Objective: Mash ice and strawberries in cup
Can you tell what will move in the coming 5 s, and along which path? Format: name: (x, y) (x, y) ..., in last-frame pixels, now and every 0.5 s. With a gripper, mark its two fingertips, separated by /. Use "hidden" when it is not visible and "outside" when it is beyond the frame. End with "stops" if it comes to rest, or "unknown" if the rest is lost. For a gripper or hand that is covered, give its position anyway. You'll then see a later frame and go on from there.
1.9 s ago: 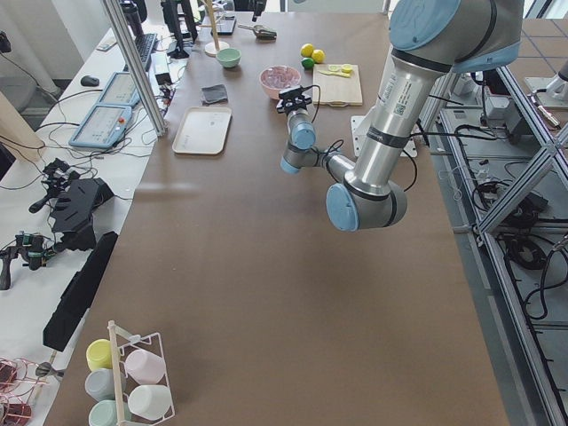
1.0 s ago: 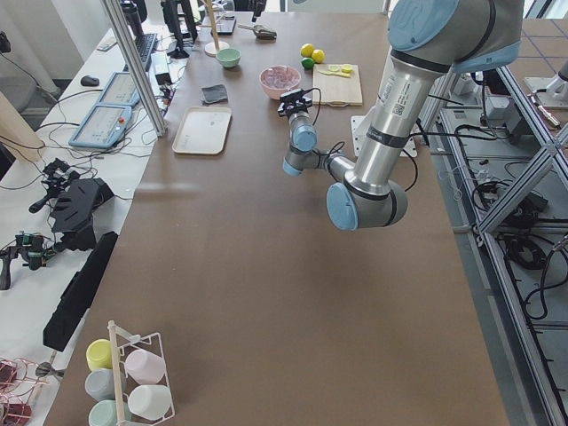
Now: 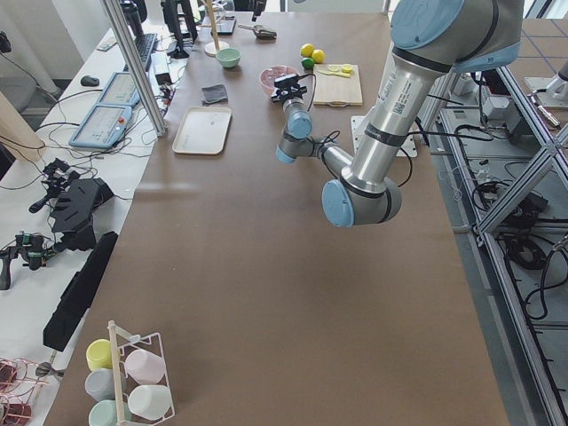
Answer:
robot's left gripper: (282, 84)/(288, 82) (281, 90)/(287, 88) (282, 93)/(288, 91) (281, 96)/(287, 94) (281, 96)/(287, 94) (277, 83)/(283, 80) (254, 76)/(260, 73) (220, 91)/(226, 86) (194, 121)/(199, 115) (177, 150)/(180, 142) (168, 187)/(171, 178)

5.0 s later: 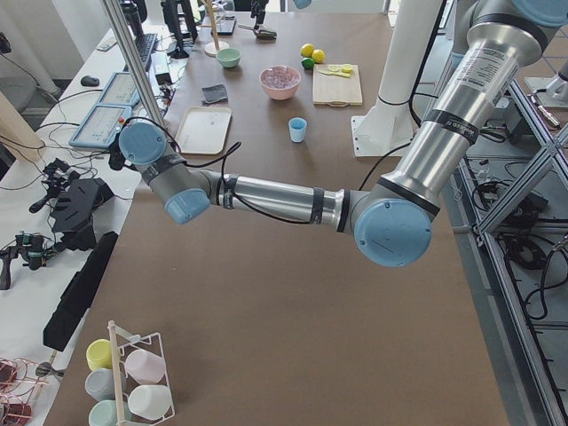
steel muddler with black tip: hidden hidden hidden (215, 297) (222, 310) (229, 324) (239, 333) (245, 337) (250, 341) stops
robot's left gripper: (168, 190)/(171, 181) (174, 231)/(176, 222) (178, 272)/(182, 263) (187, 299)/(190, 290) (196, 318)/(199, 308) (203, 325)/(207, 316) (213, 332)/(217, 323) (220, 336)/(224, 327) (227, 341)/(230, 332) (229, 343)/(232, 334) (231, 342)/(234, 334)
robot's right gripper: (255, 30)/(252, 19) (255, 31)/(252, 20) (256, 34)/(252, 23) (256, 35)/(252, 24) (256, 37)/(251, 25) stops

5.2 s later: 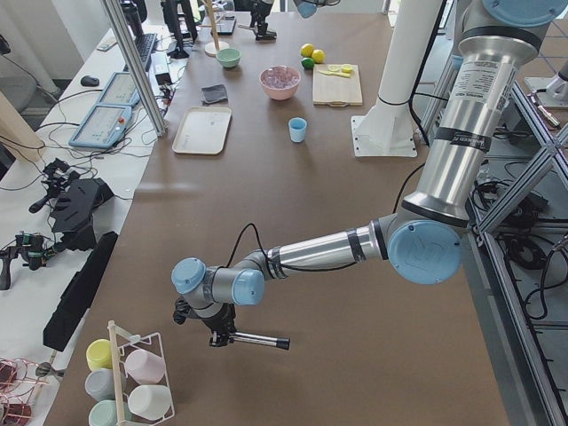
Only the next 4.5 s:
robot's left gripper: (231, 341)/(234, 333) (225, 346)/(233, 319) (203, 340)/(213, 310) (163, 311)/(175, 281) (130, 262)/(144, 234) (134, 237)/(146, 211) (144, 220)/(155, 195) (146, 238)/(156, 212) (145, 266)/(153, 238) (145, 265)/(153, 237)
robot's right gripper: (256, 40)/(251, 28) (256, 39)/(251, 27) (256, 38)/(251, 26) (254, 31)/(249, 19) (249, 16)/(246, 6) (254, 14)/(252, 4) (255, 12)/(253, 3) stops

